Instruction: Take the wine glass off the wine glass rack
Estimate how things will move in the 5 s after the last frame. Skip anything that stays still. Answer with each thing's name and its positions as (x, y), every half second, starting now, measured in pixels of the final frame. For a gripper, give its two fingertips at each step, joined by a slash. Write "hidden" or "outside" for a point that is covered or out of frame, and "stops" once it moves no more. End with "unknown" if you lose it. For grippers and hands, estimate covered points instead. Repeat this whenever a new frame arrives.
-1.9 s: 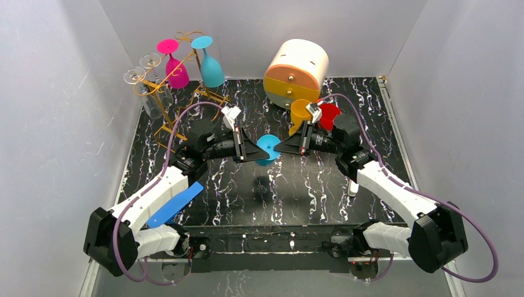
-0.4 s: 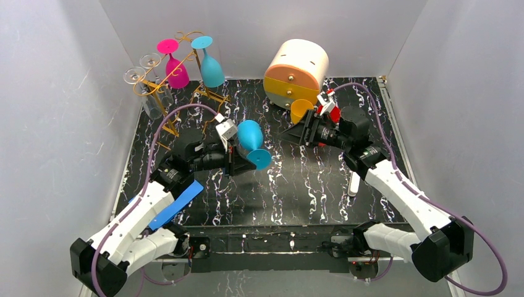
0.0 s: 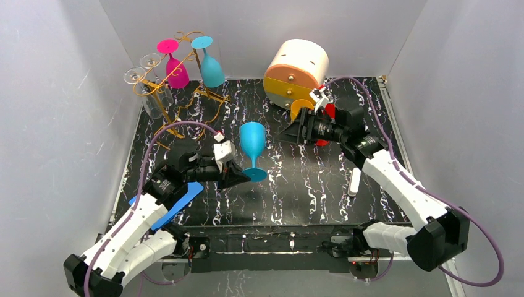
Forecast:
blue wine glass: (253, 148) (254, 152) (261, 155) (262, 157) (264, 159) (268, 161) (271, 160) stops
robot's left gripper: (251, 177)/(251, 178) (248, 182)/(249, 183) (250, 185)/(250, 186) (250, 188)/(250, 189) (250, 189)/(250, 190) (251, 189)/(251, 190) (252, 188)/(252, 189) (253, 188)/(253, 189) (252, 187)/(252, 188) (251, 183)/(250, 190) (249, 172)/(248, 199)
robot's right gripper: (275, 137)/(285, 137) (274, 127)/(285, 129) (268, 127)/(277, 131) (266, 130)/(271, 134) (268, 134)/(270, 139) (270, 136)/(270, 140) (271, 139)/(271, 141) stops

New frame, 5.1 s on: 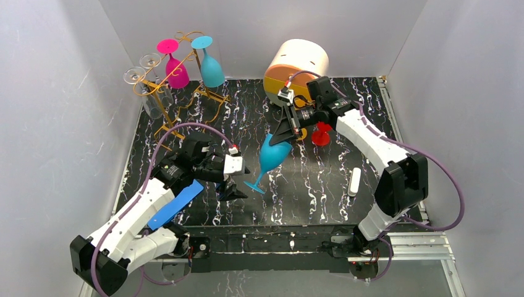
blue wine glass: (272, 159) (290, 149) (306, 139) (301, 138) (298, 137) (296, 136) (292, 138) (283, 139) (275, 125) (274, 119) (273, 114)
robot's left gripper: (250, 174)/(248, 196) (236, 154)/(248, 178) (221, 144)/(243, 152) (222, 144)/(244, 147) (209, 136)/(235, 140) (206, 140)/(232, 143) (206, 140)/(232, 144) (206, 140)/(232, 144) (205, 140)/(231, 144) stops
robot's right gripper: (269, 143)/(269, 143) (279, 138)/(279, 138) (301, 127)/(301, 127) (291, 131)/(291, 131) (287, 128)/(287, 128) (285, 128)/(285, 128) (281, 132)/(281, 132) (274, 135)/(274, 135) (263, 120)/(263, 120) (263, 114)/(264, 114) (262, 113)/(267, 110)

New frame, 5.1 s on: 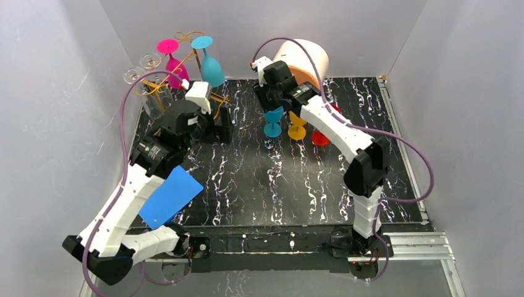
robot's left gripper: (206, 123)/(234, 126) (194, 78)/(221, 73) (185, 50)/(205, 41) (186, 49)/(203, 39) (183, 50)/(197, 41) (191, 50)/(200, 42) (196, 47)/(199, 43) (198, 40)/(199, 40) (200, 41)/(201, 40) (198, 39)/(198, 38) (201, 35)/(201, 34)
robot's right gripper: (262, 105)/(269, 102) (265, 120)/(276, 114) (269, 144)/(279, 142) (271, 147)/(281, 145) (274, 151)/(285, 150) (273, 155)/(284, 155) (272, 157)/(283, 158) stops

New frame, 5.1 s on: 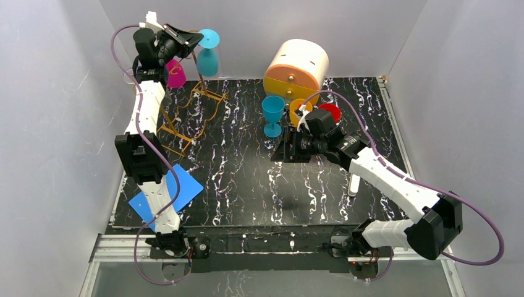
light blue wine glass: (208, 55) (217, 62) (228, 70) (239, 78) (240, 113) (246, 136) (256, 150) (259, 156) stops
robot's left gripper: (201, 35)/(201, 34) (202, 31)/(202, 30) (208, 37)/(208, 36) (238, 67)/(239, 67) (239, 109)/(239, 109) (247, 134)/(247, 134) (257, 145)/(258, 146) (257, 146)/(258, 147) (249, 155)/(256, 158) (256, 159)/(260, 161) (259, 160)/(260, 160)
robot's right gripper: (272, 158)/(283, 160) (272, 158)/(283, 160) (272, 155)/(284, 156) (274, 146)/(285, 147) (276, 145)/(286, 146) (269, 145)/(276, 146) (261, 149)/(262, 150) stops

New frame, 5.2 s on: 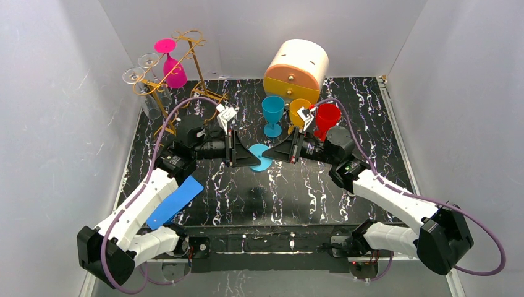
light blue wine glass: (260, 158) (257, 155) (252, 149) (244, 146) (245, 148) (255, 155) (260, 155) (263, 157) stops
robot's left gripper: (259, 161)/(261, 161) (261, 163)/(261, 163) (258, 161)/(258, 161) (250, 172)/(250, 173) (245, 178)/(246, 180) (249, 187)/(249, 188) (250, 187)/(250, 188) (250, 188)/(249, 189) stops
robot's right gripper: (263, 152)/(263, 152) (262, 153)/(262, 153) (262, 154)/(264, 154) (272, 144)/(280, 144) (280, 132)/(288, 136) (269, 123)/(273, 128) (262, 135)/(263, 140) (264, 138)/(264, 140) stops

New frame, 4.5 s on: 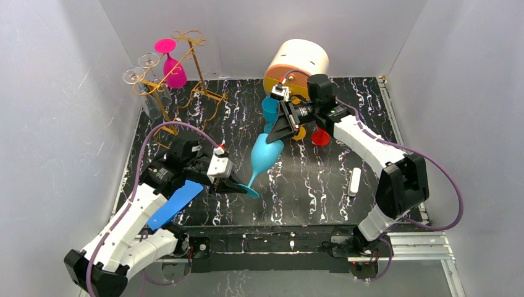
light blue wine glass: (264, 160) (265, 160) (265, 158) (273, 157) (292, 151) (318, 145) (321, 146) stops
robot's left gripper: (248, 190)/(247, 191) (248, 188)/(247, 191) (248, 182)/(246, 193) (246, 168)/(245, 195) (217, 138)/(239, 154) (210, 144)/(234, 151) (211, 145)/(234, 153) (212, 144)/(236, 153) (212, 144)/(236, 153) (210, 144)/(234, 153) (206, 145)/(231, 152)
robot's right gripper: (266, 141)/(266, 141) (266, 141)/(266, 141) (265, 141)/(265, 141) (267, 145)/(267, 145) (290, 133)/(290, 133) (320, 136)/(320, 136) (318, 138)/(318, 138) (314, 138)/(314, 138) (312, 136)/(312, 136) (312, 136)/(314, 136) (308, 134)/(313, 133)

